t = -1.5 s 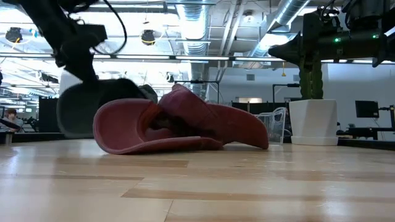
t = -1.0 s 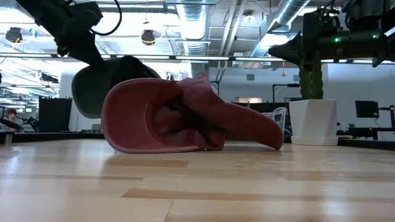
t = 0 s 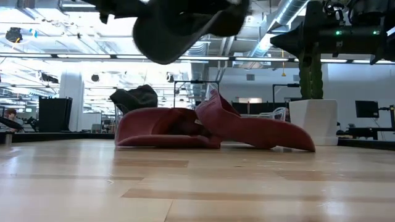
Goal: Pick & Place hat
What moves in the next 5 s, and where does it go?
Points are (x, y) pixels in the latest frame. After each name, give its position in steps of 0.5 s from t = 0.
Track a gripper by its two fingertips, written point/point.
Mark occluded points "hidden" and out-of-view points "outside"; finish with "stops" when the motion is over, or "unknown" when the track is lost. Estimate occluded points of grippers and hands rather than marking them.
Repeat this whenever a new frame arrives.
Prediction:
dark green cap: (185, 25) (200, 31) (215, 38) (230, 44) (221, 51) (216, 57) (211, 58) (191, 43) (197, 48) (209, 47) (215, 41)
robot's left gripper: (152, 13)/(152, 13) (182, 15)/(183, 15) (193, 16)/(193, 16) (199, 44)/(199, 43) (193, 58)/(194, 58) (183, 62)/(184, 62) (183, 54)/(184, 54) (156, 36)/(157, 36) (168, 56)/(169, 56) (179, 50)/(180, 50) (188, 30)/(188, 29)
robot's right gripper: (269, 41)/(269, 41) (273, 22)/(273, 22) (277, 40)/(277, 40) (253, 46)/(253, 46) (255, 42)/(255, 42) (250, 32)/(250, 32) (264, 47)/(264, 47) (263, 47)/(263, 47) (245, 18)/(245, 18) (231, 8)/(231, 8) (248, 44)/(248, 44)

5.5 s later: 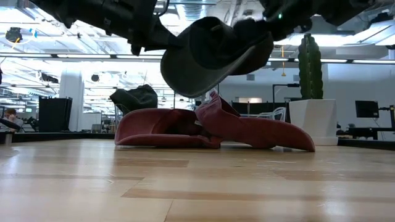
dark green cap: (214, 55) (216, 52) (218, 42) (217, 38) (211, 54) (205, 56) (201, 40) (197, 23) (194, 15) (195, 12) (197, 17)
robot's left gripper: (182, 45)/(182, 45) (182, 41)/(182, 41) (181, 40)/(181, 39) (185, 18)/(185, 17) (178, 48)/(179, 47) (172, 40)/(172, 40) (172, 6)/(172, 5) (169, 7)/(170, 7) (167, 3)/(167, 3) (167, 1)/(168, 0) (174, 5)/(174, 5)
robot's right gripper: (254, 43)/(254, 43) (256, 39)/(256, 39) (245, 42)/(245, 42) (247, 45)/(247, 45) (241, 44)/(241, 44) (242, 20)/(242, 20) (240, 19)/(240, 19) (221, 2)/(221, 2) (220, 26)/(220, 26) (215, 31)/(222, 34) (207, 28)/(215, 36)

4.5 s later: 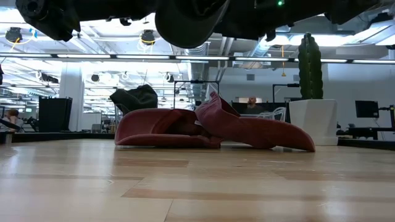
dark green cap: (195, 12) (197, 17) (199, 22) (202, 28) (208, 37) (216, 48) (218, 48) (217, 44) stops
robot's left gripper: (167, 1)/(168, 0) (174, 5)/(174, 5) (177, 8)/(178, 7) outside outside outside (216, 9)/(217, 7) (217, 22)/(219, 22) (216, 9)/(219, 8) (214, 2)/(217, 1) (209, 4)/(211, 4)
robot's right gripper: (215, 31)/(222, 34) (207, 28)/(215, 36) (211, 39)/(212, 39) (214, 47)/(214, 47) (223, 55)/(223, 55) (234, 62)/(234, 62) (238, 62)/(238, 62) stops

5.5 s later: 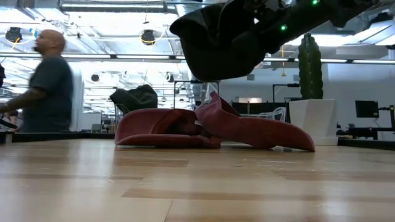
dark green cap: (216, 39) (215, 38) (214, 38) (214, 38) (212, 37) (211, 35) (211, 36) (211, 43) (204, 50) (193, 55) (182, 59)
robot's left gripper: (202, 1)/outside outside (211, 4)/(211, 1) (210, 1)/outside (208, 1)/outside (210, 7)/(212, 5) (213, 8)/(213, 8) (211, 7)/(211, 7) (203, 10)/(203, 10) (193, 17)/(193, 17) (191, 24)/(191, 24)
robot's right gripper: (237, 55)/(237, 55) (234, 53)/(234, 53) (232, 52)/(232, 52) (232, 54)/(233, 54) (233, 54)/(233, 54) (232, 49)/(232, 49) (231, 49)/(232, 49) (230, 58)/(235, 55) (229, 66)/(239, 58) stops

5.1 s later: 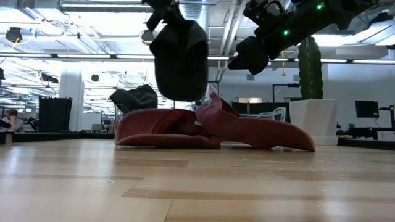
dark green cap: (180, 60) (172, 59) (164, 57) (157, 67) (159, 69) (162, 74) (160, 82) (159, 84) (159, 86) (155, 84) (153, 85)
robot's left gripper: (188, 28)/(188, 28) (176, 20)/(176, 20) (168, 17)/(168, 17) (163, 39)/(163, 39) (166, 37)/(166, 37) (171, 34)/(170, 35) (164, 58)/(164, 58) (163, 57)/(163, 57) (161, 69)/(161, 69) (156, 57)/(156, 57) (153, 65)/(152, 65)
robot's right gripper: (229, 67)/(239, 59) (229, 67)/(239, 60) (229, 69)/(240, 62) (229, 69)/(240, 63) (229, 69)/(240, 63) (224, 75)/(234, 71) (224, 76)/(234, 72) (220, 68)/(232, 68) (214, 66)/(226, 71) (211, 60)/(223, 68) (180, 67)/(186, 75)

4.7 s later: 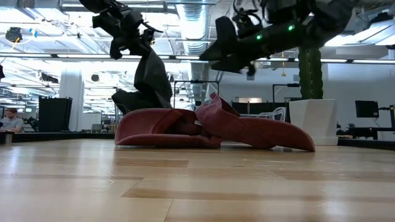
dark green cap: (153, 82) (153, 86) (153, 86) (154, 86) (156, 85) (157, 87) (154, 89) (151, 92) (149, 96) stops
robot's left gripper: (155, 57)/(155, 57) (153, 65)/(153, 65) (153, 65)/(152, 65) (154, 64)/(154, 64) (161, 58)/(161, 58) (161, 58)/(161, 58) (157, 68)/(157, 68) (157, 75)/(155, 76) (157, 86)/(156, 86) (150, 83)/(149, 83) (148, 86)/(147, 86)
robot's right gripper: (200, 59)/(210, 67) (172, 65)/(178, 72) (174, 69)/(179, 73) (184, 81)/(184, 81) (180, 72)/(180, 72) (181, 75)/(181, 75) (164, 90)/(164, 90) (160, 90)/(160, 90) (161, 90)/(161, 90) stops

